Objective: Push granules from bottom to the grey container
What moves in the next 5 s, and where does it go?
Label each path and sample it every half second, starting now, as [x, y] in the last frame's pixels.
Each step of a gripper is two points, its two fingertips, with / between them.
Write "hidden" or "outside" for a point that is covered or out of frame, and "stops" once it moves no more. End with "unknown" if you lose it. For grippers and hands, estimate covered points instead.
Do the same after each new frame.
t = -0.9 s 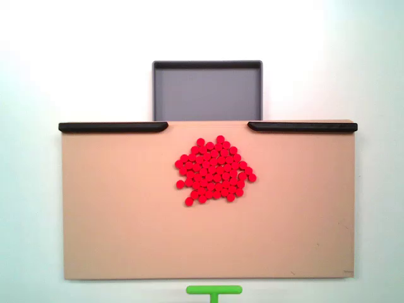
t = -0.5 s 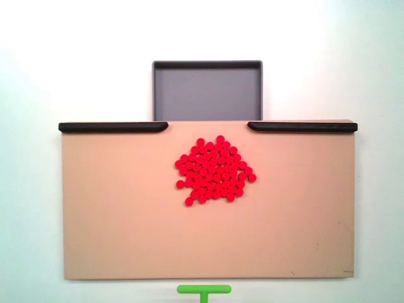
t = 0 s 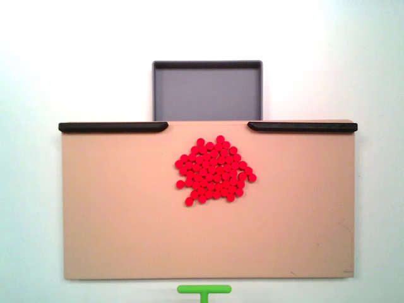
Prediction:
green T-shaped pusher with brown handle: [204, 293] [204, 293] [204, 293] [203, 293] [202, 287] [205, 278] [203, 267] [199, 254] [198, 245] [198, 234] [199, 222]
black robot gripper: outside outside outside outside outside outside outside [185, 274]/[213, 275] [185, 264]/[212, 265] [185, 253]/[212, 253] [186, 241]/[213, 241]

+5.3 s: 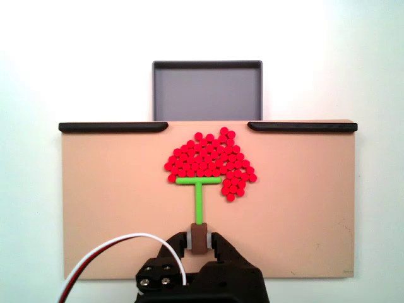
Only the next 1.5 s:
green T-shaped pusher with brown handle: [199, 215] [200, 213] [203, 234] [205, 272]
black robot gripper: [186, 233]/[213, 234] [186, 231]/[214, 232] [189, 244]/[218, 246] outside

